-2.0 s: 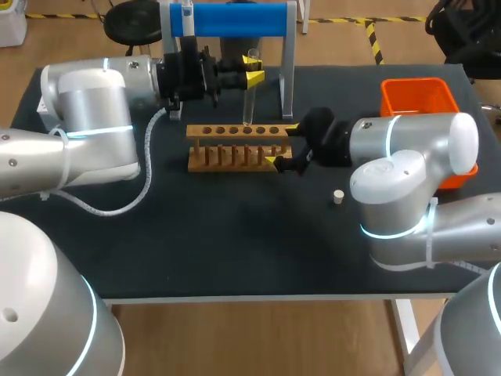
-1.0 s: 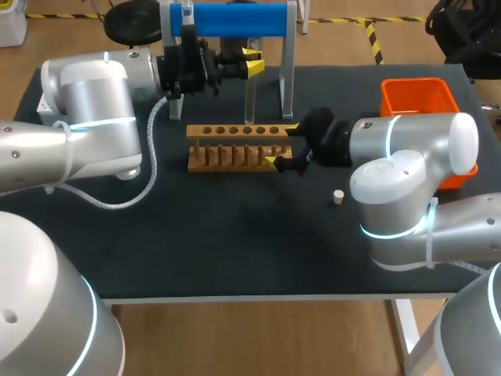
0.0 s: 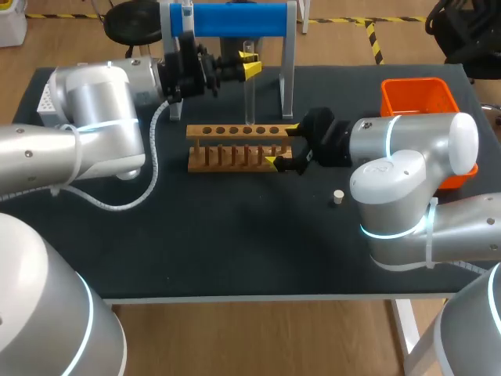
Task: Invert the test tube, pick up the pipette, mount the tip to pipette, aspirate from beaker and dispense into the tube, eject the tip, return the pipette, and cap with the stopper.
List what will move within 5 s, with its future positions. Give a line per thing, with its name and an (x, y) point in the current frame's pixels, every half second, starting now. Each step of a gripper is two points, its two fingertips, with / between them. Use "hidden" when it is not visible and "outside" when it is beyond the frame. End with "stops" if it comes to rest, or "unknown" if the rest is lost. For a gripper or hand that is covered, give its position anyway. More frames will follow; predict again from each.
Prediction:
clear glass test tube: (249, 83) (248, 89) (247, 91) (247, 93) (246, 95) (246, 97) (246, 98) (246, 99) (247, 102) (247, 105) (246, 107)
robot's left gripper: (259, 58)/(261, 63) (257, 64)/(259, 69) (256, 67)/(258, 72) (256, 68)/(258, 73) (255, 70)/(257, 75) (256, 74)/(258, 79) (256, 75)/(258, 80) (257, 76)/(258, 81) (258, 79)/(260, 84) (257, 82)/(259, 88) (256, 84)/(258, 90)

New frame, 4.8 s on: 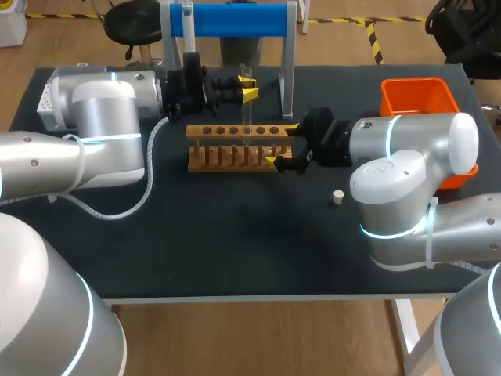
clear glass test tube: (247, 107) (246, 108) (245, 111) (245, 114) (245, 117) (246, 118) stops
robot's left gripper: (256, 84)/(258, 89) (255, 86)/(257, 91) (254, 89)/(256, 94) (253, 92)/(255, 97) (253, 95)/(254, 100) (252, 95)/(254, 100) (251, 85)/(258, 106) (237, 75)/(247, 97) (196, 80)/(211, 102) (161, 79)/(182, 97) (72, 86)/(103, 96)

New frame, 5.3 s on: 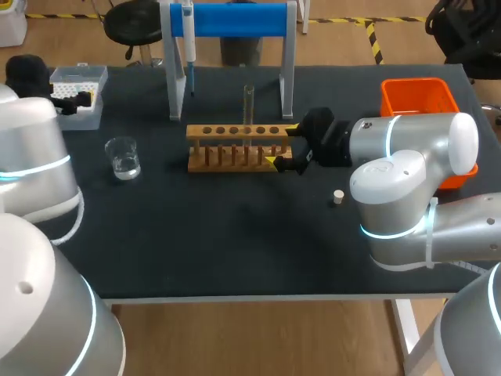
robot's left gripper: (55, 87)/(90, 93) (51, 82)/(87, 87) (51, 87)/(86, 91) (50, 87)/(86, 91) (50, 87)/(86, 91) (50, 87)/(86, 92) (54, 88)/(88, 91) (56, 88)/(90, 92) (61, 87)/(88, 90) (64, 87)/(86, 89) (68, 86)/(84, 88)

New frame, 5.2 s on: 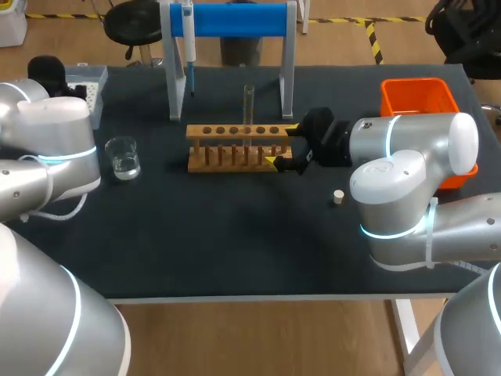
robot's left gripper: (68, 85)/(83, 87) (67, 83)/(82, 85) (69, 82)/(82, 85) (72, 84)/(84, 86) (73, 85)/(83, 86) (75, 84)/(82, 86) (78, 85)/(81, 85) (79, 83)/(81, 84) (77, 81)/(80, 81) (75, 77)/(78, 77) (73, 71)/(75, 72)

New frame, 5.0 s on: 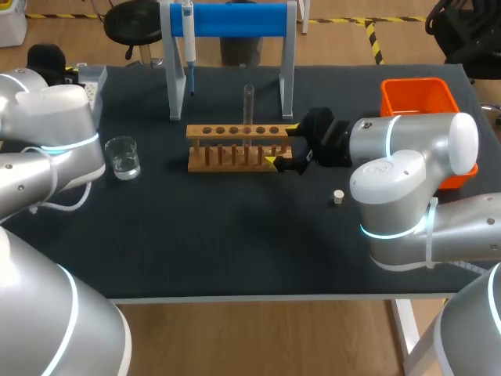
blue pipette tip: hidden hidden hidden hidden (100, 77) (125, 84) (159, 87) (203, 89) (227, 90) stops
robot's left gripper: (73, 71)/(75, 72) (73, 60)/(75, 61) (86, 48)/(89, 49) (81, 48)/(83, 49) (90, 52)/(92, 54) (130, 68)/(131, 70) (165, 73)/(166, 75) (209, 70)/(209, 73) (240, 73)/(240, 76) stops

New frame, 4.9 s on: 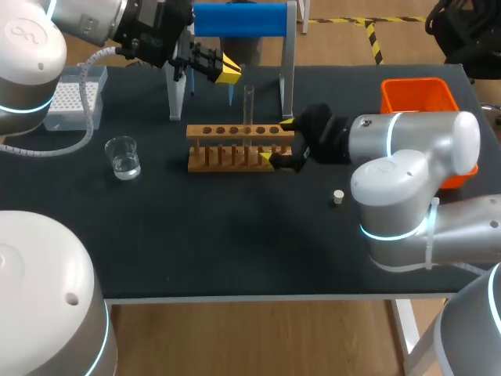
blue pipette tip: (231, 90) (231, 90) (231, 90) (246, 97) (254, 103) stops
robot's left gripper: (240, 73)/(240, 75) (240, 73)/(240, 76) (240, 74)/(240, 76) (257, 82)/(257, 85) (263, 87)/(263, 89) stops
robot's right gripper: (261, 156)/(278, 129) (262, 155)/(276, 124) (262, 147)/(270, 114) (260, 143)/(267, 110) (268, 137)/(268, 104) (263, 127)/(259, 95) (250, 123)/(245, 91) (244, 121)/(238, 88) (242, 121)/(236, 90) (244, 117)/(239, 97) (243, 113)/(239, 100)

